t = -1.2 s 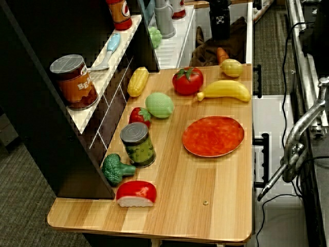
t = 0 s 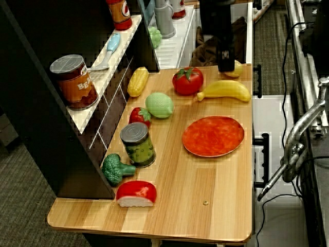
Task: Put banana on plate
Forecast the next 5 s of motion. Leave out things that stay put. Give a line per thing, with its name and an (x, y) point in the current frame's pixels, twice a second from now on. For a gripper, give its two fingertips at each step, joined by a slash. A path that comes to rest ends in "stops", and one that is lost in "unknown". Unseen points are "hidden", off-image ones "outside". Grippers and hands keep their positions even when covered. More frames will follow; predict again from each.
yellow toy banana: (225, 90) (225, 90) (225, 90) (225, 90) (225, 90) (225, 92) (226, 95) (225, 95) (217, 86) (213, 92) (212, 107)
black robot gripper: (227, 71)/(224, 51) (228, 76)/(225, 56) (229, 81)/(225, 60) (230, 85)/(227, 64) (231, 88)/(229, 68) (232, 93)/(230, 75) (233, 99)/(231, 85) (231, 102)/(230, 91) (224, 95)/(222, 83) (220, 100)/(218, 89) (220, 115)/(217, 103)

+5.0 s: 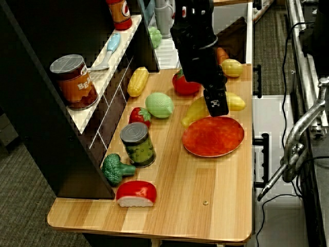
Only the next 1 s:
yellow toy banana: (212, 107) (213, 123) (206, 128)
black robot gripper: (220, 115)/(217, 103) (223, 119)/(218, 96) (223, 119)/(218, 95)

